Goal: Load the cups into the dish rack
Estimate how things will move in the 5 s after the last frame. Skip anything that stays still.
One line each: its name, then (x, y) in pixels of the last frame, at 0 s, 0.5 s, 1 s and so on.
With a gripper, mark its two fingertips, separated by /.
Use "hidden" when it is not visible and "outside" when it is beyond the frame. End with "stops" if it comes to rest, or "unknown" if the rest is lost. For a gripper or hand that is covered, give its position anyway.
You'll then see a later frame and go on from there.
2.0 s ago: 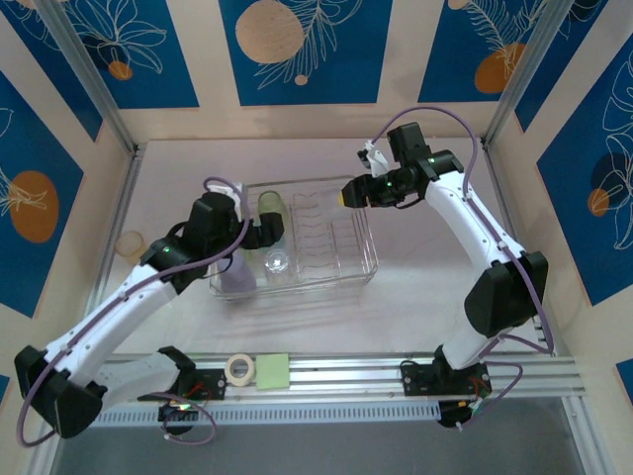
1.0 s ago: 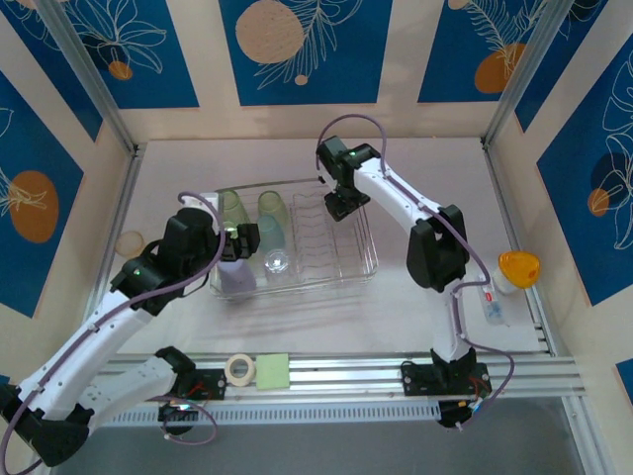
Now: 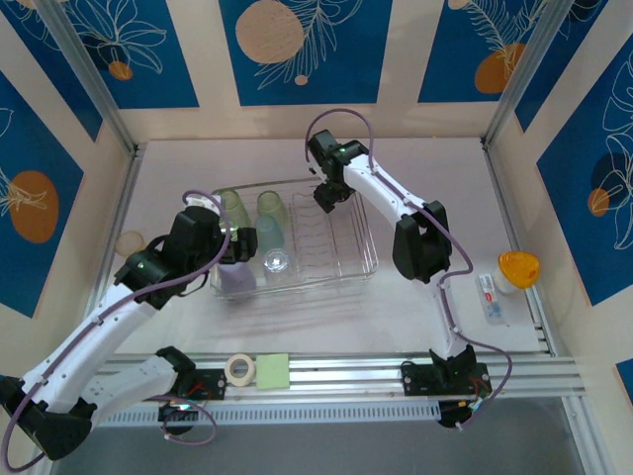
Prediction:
translucent amber cup: (133, 247) (133, 247) hidden (133, 247) (133, 247) (134, 245) (150, 224) (218, 183) (270, 196) (300, 213) (310, 214)
robot's left gripper: (209, 233)/(249, 233) (191, 238)/(231, 231) (133, 252)/(165, 229) (101, 257)/(123, 235) (113, 260)/(131, 243) (127, 260)/(133, 254) (123, 230)/(124, 227) (233, 192)/(234, 190) (281, 202)/(281, 200) (310, 220)/(311, 218) (317, 217)/(317, 215)
robot's right gripper: (330, 204)/(350, 186) (330, 202)/(355, 185) (377, 215)/(403, 213) (367, 212)/(388, 212) (367, 212)/(388, 212) (365, 212)/(385, 212) (385, 196)/(405, 196) (373, 197)/(390, 199) (325, 212)/(338, 206) (306, 211)/(318, 209) (305, 221)/(313, 219)

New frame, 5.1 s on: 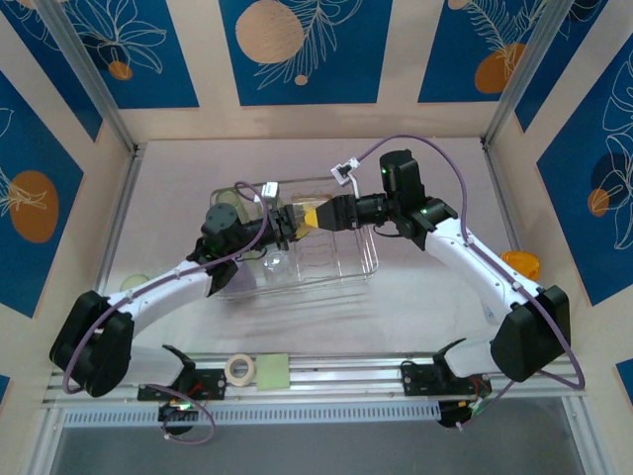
translucent amber cup: (311, 214) (308, 216) (306, 218) (312, 221) (324, 221) (337, 223) (345, 223) stops
robot's left gripper: (318, 217)/(318, 215) (316, 222)/(316, 220) (314, 225)/(315, 218) (284, 242)/(303, 226) (255, 247)/(281, 232) (130, 268)/(171, 250) (113, 285)/(155, 266) (113, 287)/(155, 269) (116, 288)/(159, 270) (117, 291)/(159, 273) (117, 295)/(159, 273)
robot's right gripper: (305, 221)/(313, 219) (307, 221)/(314, 219) (307, 222)/(312, 221) (311, 229)/(317, 226) (337, 220)/(352, 218) (352, 232)/(372, 224) (343, 231)/(359, 217) (342, 227)/(357, 212) (340, 228)/(355, 209) (335, 224)/(355, 202) (339, 219)/(363, 199)

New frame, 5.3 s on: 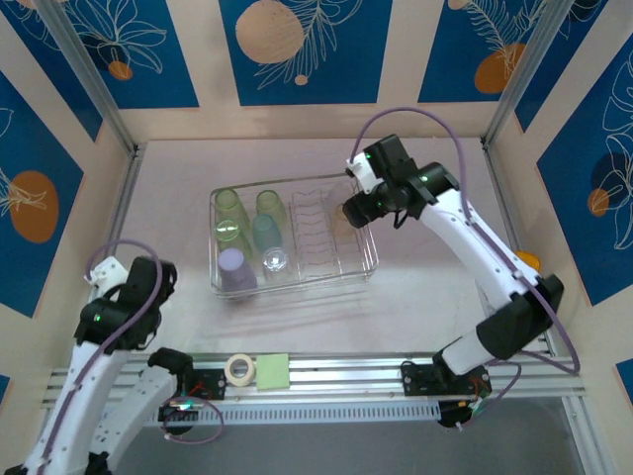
translucent green cup: hidden hidden (140, 293) (140, 293) (123, 282) (155, 255) (240, 221) (309, 198) (325, 201) (324, 204) (323, 208)
robot's left gripper: (113, 308)/(149, 279) (109, 316)/(129, 284) (126, 310)/(139, 287) (129, 312)/(138, 297) (124, 299)/(125, 297) (149, 270)/(150, 269) (233, 205)/(233, 203) (309, 199)/(309, 198) (326, 205)/(326, 204) (328, 207)/(329, 206) (325, 213)/(326, 212)
robot's right gripper: (354, 211)/(379, 194) (358, 215)/(383, 202) (357, 215)/(381, 204) (358, 214)/(382, 203) (365, 209)/(391, 198) (380, 197)/(408, 195) (369, 197)/(390, 196) (342, 203)/(355, 202) (336, 204)/(340, 201) (324, 212)/(328, 210) (323, 212)/(327, 210)

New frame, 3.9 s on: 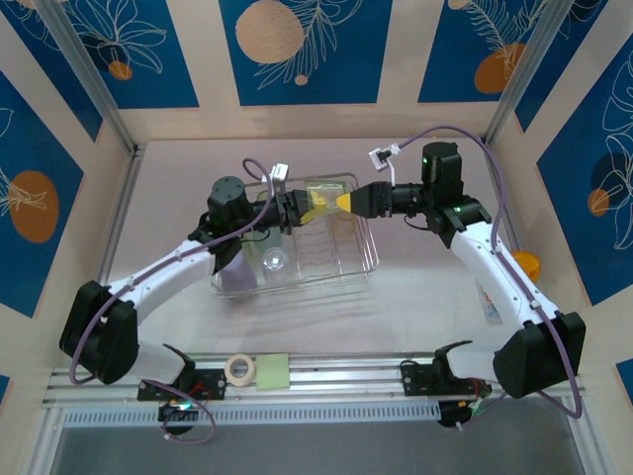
translucent green cup: (325, 200) (324, 204) (323, 207) (322, 211) (339, 205) (350, 211) (356, 235) (354, 243) stops
robot's left gripper: (325, 204)/(325, 203) (328, 207)/(328, 206) (327, 212)/(327, 211) (324, 216)/(325, 215) (306, 218)/(319, 206) (234, 216)/(256, 202) (166, 247)/(199, 231) (167, 251)/(203, 237) (170, 251)/(206, 239) (175, 256)/(212, 246) (178, 258)/(215, 248)
robot's right gripper: (337, 202)/(343, 200) (325, 212)/(328, 210) (323, 212)/(327, 211) (323, 213)/(326, 212) (329, 207)/(334, 206) (361, 212)/(377, 215) (358, 245)/(380, 238) (350, 246)/(368, 232) (344, 250)/(360, 234) (344, 252)/(361, 231) (345, 250)/(363, 227)

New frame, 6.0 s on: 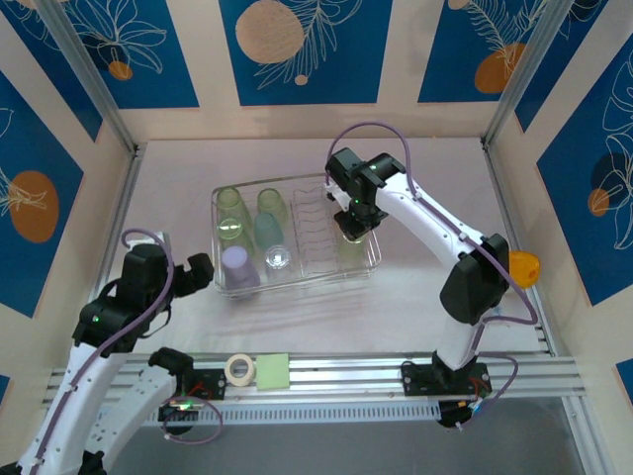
robot's left gripper: (165, 274)/(203, 261) (163, 279)/(201, 266) (165, 280)/(204, 266) (159, 288)/(195, 268) (154, 303)/(183, 275) stops
robot's right gripper: (354, 234)/(361, 229) (356, 251)/(363, 247) (355, 252)/(360, 248) (353, 248)/(358, 245) (350, 255)/(360, 248) (343, 246)/(366, 235) (341, 241)/(366, 230) (339, 240)/(362, 229) (343, 238)/(362, 228) (346, 236)/(362, 227) (338, 236)/(364, 223)

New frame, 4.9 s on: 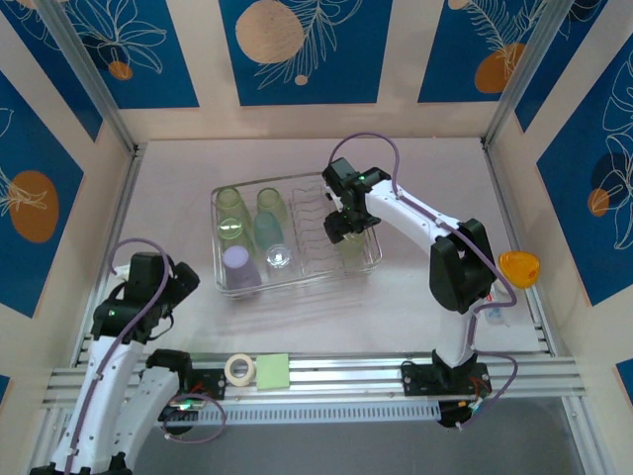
clear colourless cup: hidden hidden (162, 279) (157, 270) (168, 256) (241, 224) (305, 197) (327, 195) (330, 205) stops
robot's left gripper: (154, 303)/(185, 277) (139, 294)/(171, 266) (139, 296)/(155, 274) (144, 282)/(153, 270) (152, 254)/(153, 252) (212, 216)/(212, 214) (310, 203)/(310, 201) (326, 199)/(326, 197) (332, 210)/(332, 208) stops
robot's right gripper: (339, 235)/(363, 223) (341, 227)/(368, 214) (363, 224)/(389, 215) (367, 216)/(394, 209) (386, 209)/(417, 204) (358, 208)/(381, 203) (327, 214)/(339, 207) (320, 215)/(330, 210) (322, 215)/(329, 207) (323, 218)/(329, 210) (331, 210)/(335, 203)

